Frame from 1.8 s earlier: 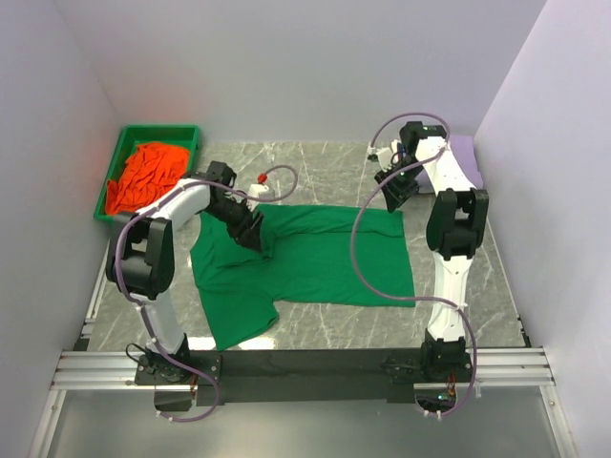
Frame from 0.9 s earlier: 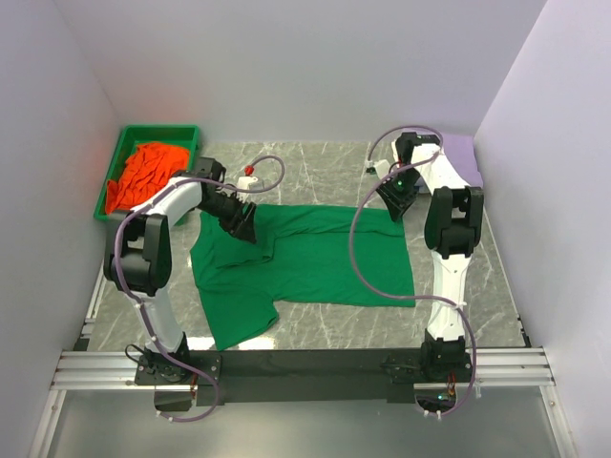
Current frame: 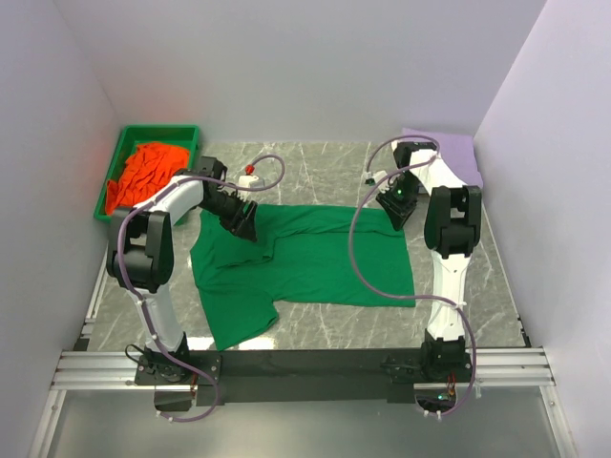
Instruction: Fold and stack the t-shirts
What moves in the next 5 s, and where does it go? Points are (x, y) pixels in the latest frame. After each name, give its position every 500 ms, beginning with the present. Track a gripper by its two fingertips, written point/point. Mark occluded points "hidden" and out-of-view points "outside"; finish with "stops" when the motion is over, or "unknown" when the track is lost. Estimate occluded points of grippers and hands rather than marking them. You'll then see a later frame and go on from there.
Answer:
green t-shirt: (292, 264) (292, 264) (292, 265) (293, 265) (293, 265) (295, 260) (295, 250) (292, 242) stops
robot's left gripper: (249, 233)/(257, 240) (250, 233)/(257, 240) (283, 222)/(288, 228) (300, 230)/(305, 234) (277, 232)/(283, 237) (227, 217)/(236, 218) (214, 203)/(224, 203) (211, 199)/(221, 199) (216, 223)/(223, 223) (215, 217)/(227, 221) (209, 263)/(216, 275)
robot's right gripper: (396, 230)/(399, 227) (397, 230)/(400, 228) (403, 239)/(404, 238) (405, 240)/(408, 237) (386, 227)/(390, 224) (386, 230)/(390, 228) (382, 207)/(388, 203) (387, 211)/(392, 208) (395, 217)/(400, 213) (397, 217)/(409, 208) (408, 273)/(413, 265)

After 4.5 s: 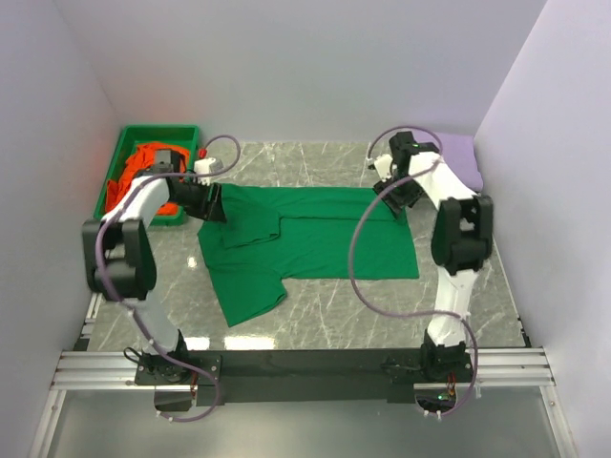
green t-shirt: (296, 242) (296, 242) (296, 242) (297, 242) (295, 247) (294, 250) (297, 251) stops
robot's left gripper: (215, 217)/(227, 221) (209, 263)/(216, 275) (207, 262)/(213, 276) (217, 270)/(221, 285) (216, 284)/(216, 284) (208, 290)/(208, 290) (211, 283)/(211, 283) (209, 283)/(211, 293) (212, 293)/(215, 306) (224, 301)/(226, 316) (225, 310)/(225, 310)
robot's right gripper: (397, 217)/(409, 207) (408, 273)/(413, 265) (405, 278)/(409, 269) (409, 273)/(409, 273) (409, 272)/(409, 272) (414, 273)/(414, 273) (412, 263)/(412, 263) (415, 285)/(417, 280) (419, 290)/(421, 286) stops

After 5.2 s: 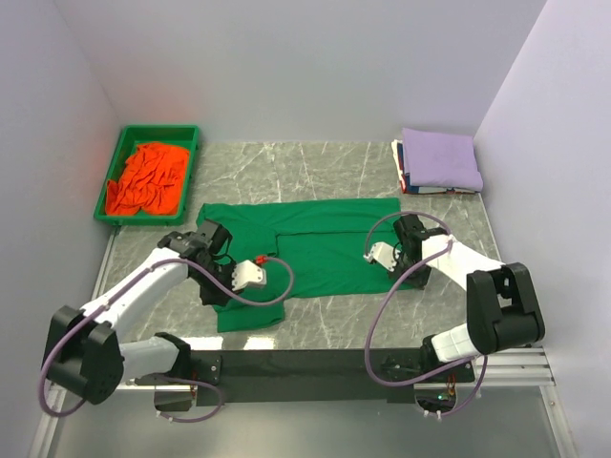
green t-shirt: (299, 255) (299, 255) (299, 253) (299, 251) (300, 244) (302, 237) stops
robot's left gripper: (226, 302)/(226, 305) (228, 314)/(227, 328) (234, 317)/(233, 326) (244, 297)/(244, 297) (229, 257)/(229, 257) (227, 230)/(227, 230) (227, 219)/(227, 219) (227, 218)/(227, 218) (231, 213)/(231, 213) (224, 202)/(232, 212) (259, 221)/(263, 234)
robot's right gripper: (418, 286)/(418, 286) (416, 285)/(416, 285) (415, 285)/(415, 285) (417, 279)/(417, 279) (419, 256)/(419, 256) (413, 235)/(413, 235) (408, 228)/(408, 228) (407, 226)/(409, 222) (407, 211)/(411, 206) (401, 216)/(404, 212) (396, 229)/(397, 228)

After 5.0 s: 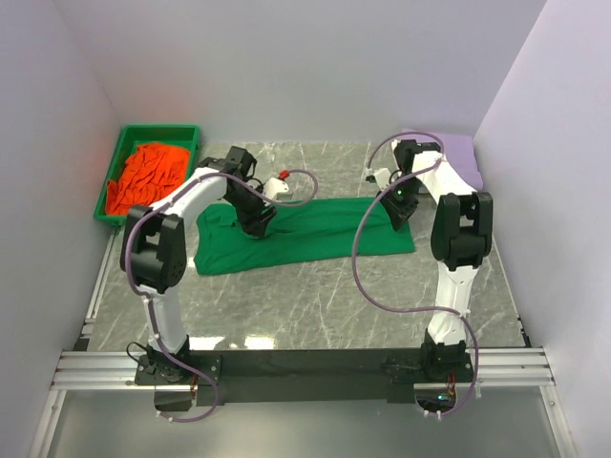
green t-shirt: (302, 234) (302, 234) (302, 234) (302, 234) (302, 234) (302, 235) (302, 237) (301, 239) (301, 246) (300, 246) (298, 240)
robot's left gripper: (260, 222)/(264, 235) (261, 232)/(262, 234) (266, 218)/(266, 218) (269, 210)/(271, 215) (241, 198)/(246, 203) (228, 226)/(233, 228) (229, 225)/(230, 225) (240, 174)/(241, 175) (239, 216)/(239, 216) (255, 180)/(255, 180) (256, 181)/(257, 182)
robot's right gripper: (396, 230)/(397, 229) (396, 237)/(397, 236) (397, 239)/(398, 238) (397, 238)/(398, 238) (391, 232)/(393, 231) (382, 230)/(383, 230) (379, 271)/(379, 271) (358, 252)/(358, 252) (365, 257)/(365, 257) (346, 291)/(346, 290) (339, 270)/(339, 270)

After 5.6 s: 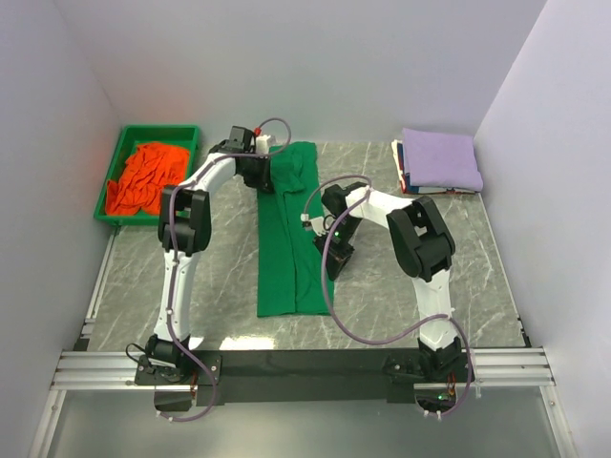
green t-shirt: (294, 232) (290, 223) (289, 226) (289, 226) (289, 226) (289, 226) (289, 226) (288, 228) (287, 218) (287, 207) (286, 201)
robot's left gripper: (272, 191)/(272, 191) (271, 182)/(276, 183) (241, 174)/(264, 185) (246, 262)/(252, 283) (259, 295)/(258, 319) (259, 298)/(257, 317) (260, 306)/(260, 306) (256, 314)/(256, 314) (256, 289)/(256, 289) (255, 233)/(255, 233) (255, 206)/(255, 206)
robot's right gripper: (331, 279)/(331, 279) (326, 269)/(326, 269) (331, 269)/(334, 267) (346, 298)/(346, 287) (330, 309)/(328, 299) (323, 305)/(322, 301) (324, 303)/(324, 303) (330, 306)/(330, 306) (330, 275)/(330, 275) (323, 227)/(323, 227) (318, 203)/(318, 203)

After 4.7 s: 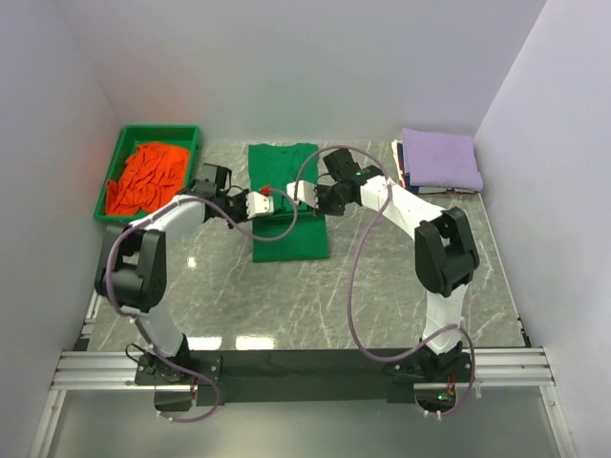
green t-shirt: (287, 203) (286, 200) (284, 198) (284, 198) (284, 198) (284, 198) (284, 199) (283, 214) (282, 248) (282, 242) (280, 236)
robot's left gripper: (256, 217)/(256, 217) (253, 203)/(253, 204) (236, 195)/(239, 206) (251, 251)/(251, 264) (253, 240)/(254, 252) (251, 236)/(252, 248) (256, 243)/(256, 246) (256, 261)/(256, 261) (251, 299)/(251, 299) (248, 246)/(248, 246) (251, 225)/(251, 225)
robot's right gripper: (321, 212)/(321, 212) (316, 203)/(316, 203) (327, 203)/(328, 197) (315, 257)/(315, 250) (314, 256)/(314, 250) (315, 251)/(315, 251) (315, 250)/(315, 250) (322, 259)/(322, 259) (328, 283)/(328, 283) (316, 227)/(316, 227) (311, 215)/(311, 215)

